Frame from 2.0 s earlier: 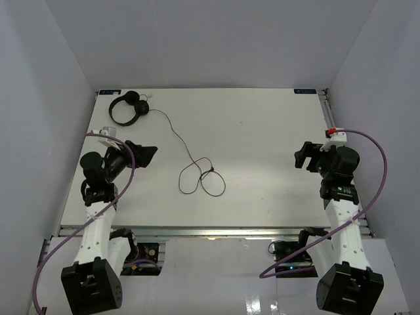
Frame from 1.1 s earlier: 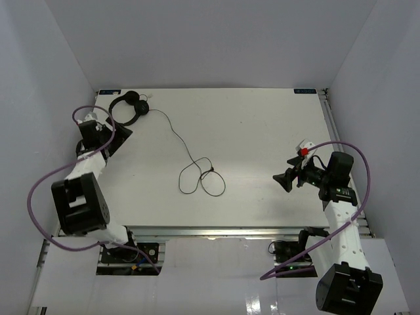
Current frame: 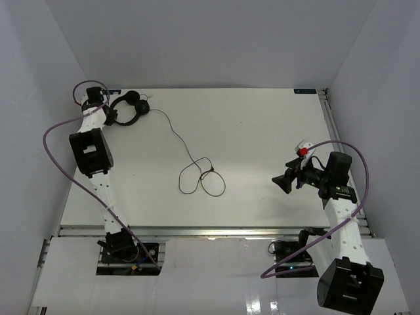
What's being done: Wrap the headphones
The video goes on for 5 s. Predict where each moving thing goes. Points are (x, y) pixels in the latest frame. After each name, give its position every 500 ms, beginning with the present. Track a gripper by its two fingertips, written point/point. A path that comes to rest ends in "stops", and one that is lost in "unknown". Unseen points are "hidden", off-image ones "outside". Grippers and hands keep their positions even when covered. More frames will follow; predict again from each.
black wired headphones: (129, 108) (166, 137) (177, 156) (177, 156) (177, 156) (177, 158) (174, 149) (173, 143) (175, 139) (172, 130) (170, 104)
robot's left gripper: (114, 122)/(116, 120) (147, 148)/(147, 147) (152, 161)/(159, 159) (155, 154)/(162, 153) (152, 160)/(158, 160) (156, 157)/(156, 157) (148, 139)/(148, 139) (147, 140)/(147, 140) (150, 135)/(150, 135) (146, 127)/(146, 127) (146, 107)/(146, 107)
robot's right gripper: (272, 178)/(285, 164) (271, 179)/(283, 165) (271, 180)/(283, 165) (271, 180)/(283, 165) (271, 180)/(283, 165) (270, 181)/(281, 166) (245, 175)/(248, 155) (205, 146)/(205, 126) (180, 145)/(180, 127) (194, 165)/(194, 163) (197, 163)/(197, 163)

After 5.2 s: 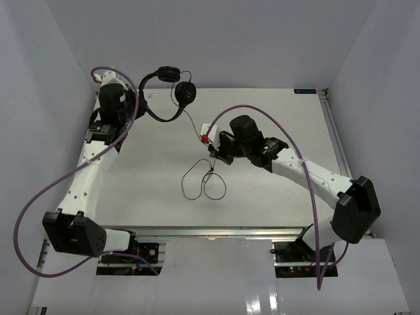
black wired headphones: (169, 92) (187, 129) (197, 142) (205, 153) (211, 145) (210, 121) (203, 102) (182, 97) (162, 94) (185, 141) (204, 152)
robot's left gripper: (145, 101)/(145, 101) (165, 129)/(165, 129) (181, 144)/(181, 144) (189, 146)/(189, 146) (193, 130)/(193, 130) (188, 108)/(188, 108) (176, 85)/(176, 85) (135, 62)/(135, 62) (134, 98)/(134, 98) (162, 133)/(162, 133) (186, 146)/(186, 146)
robot's right gripper: (210, 155)/(210, 155) (238, 128)/(238, 128) (226, 123)/(226, 123) (225, 119)/(225, 119) (209, 136)/(209, 135) (189, 145)/(189, 143) (190, 177)/(189, 175) (199, 188)/(199, 187) (202, 164)/(202, 163) (214, 131)/(214, 131) (231, 104)/(231, 104)

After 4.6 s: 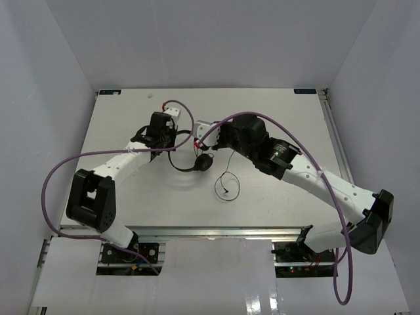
black wired headphones: (191, 151) (207, 152) (219, 122) (207, 71) (189, 60) (182, 100) (189, 139) (206, 152) (216, 140) (217, 96) (203, 70)
robot's left gripper: (170, 143)/(170, 143) (192, 147)/(192, 147) (195, 112)/(195, 112) (194, 62)/(194, 62) (135, 43)/(135, 43) (130, 91)/(130, 91) (167, 134)/(167, 134) (190, 142)/(190, 142) (199, 132)/(199, 132) (194, 86)/(194, 86) (175, 63)/(175, 63)
robot's right gripper: (217, 122)/(218, 122) (229, 106)/(229, 106) (221, 133)/(221, 133) (193, 158)/(193, 158) (203, 184)/(203, 183) (206, 146)/(206, 145) (214, 104)/(215, 103) (236, 89)/(236, 89) (219, 114)/(219, 114) (205, 145)/(205, 144) (209, 165)/(209, 165)

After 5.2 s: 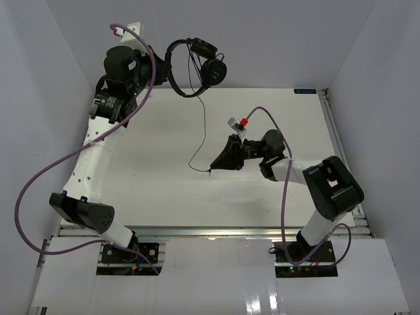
black wired headphones: (196, 67) (202, 68) (201, 66) (201, 70) (200, 70) (199, 70) (199, 70) (199, 70) (198, 70) (184, 59) (190, 107)
robot's left gripper: (171, 65)/(171, 65) (176, 64)/(176, 64) (174, 60)/(174, 60) (175, 65)/(175, 65) (175, 64)/(175, 64) (173, 64)/(173, 64) (173, 64)/(173, 64) (173, 64)/(173, 64) (172, 63)/(172, 63) (154, 54)/(154, 54) (165, 97)/(165, 97)
robot's right gripper: (210, 166)/(210, 166) (212, 171)/(210, 163) (206, 121)/(215, 106) (187, 135)/(187, 127) (184, 136)/(186, 125) (200, 115)/(212, 106) (205, 120)/(212, 107) (195, 129)/(195, 112) (186, 136)/(184, 127) (199, 151)/(199, 151) (207, 142)/(207, 142)

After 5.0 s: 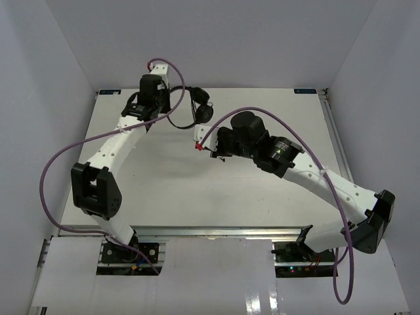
black wired headphones: (190, 107) (204, 146) (213, 153) (220, 133) (220, 107) (211, 106) (209, 130) (212, 146) (211, 153) stops
robot's left gripper: (167, 103)/(167, 103) (186, 136)/(186, 136) (199, 140)/(199, 140) (204, 117)/(204, 117) (199, 97)/(199, 97) (184, 103)/(184, 103) (188, 126)/(188, 126) (199, 139)/(199, 139) (196, 149)/(196, 149) (191, 144)/(195, 145) (184, 138)/(197, 142)
robot's right gripper: (209, 139)/(209, 139) (231, 109)/(231, 109) (227, 114)/(227, 114) (220, 134)/(221, 133) (219, 140)/(219, 140) (213, 134)/(213, 134) (228, 134)/(228, 134) (222, 141)/(222, 141) (219, 152)/(219, 152) (216, 150)/(216, 145) (219, 148)/(217, 137)

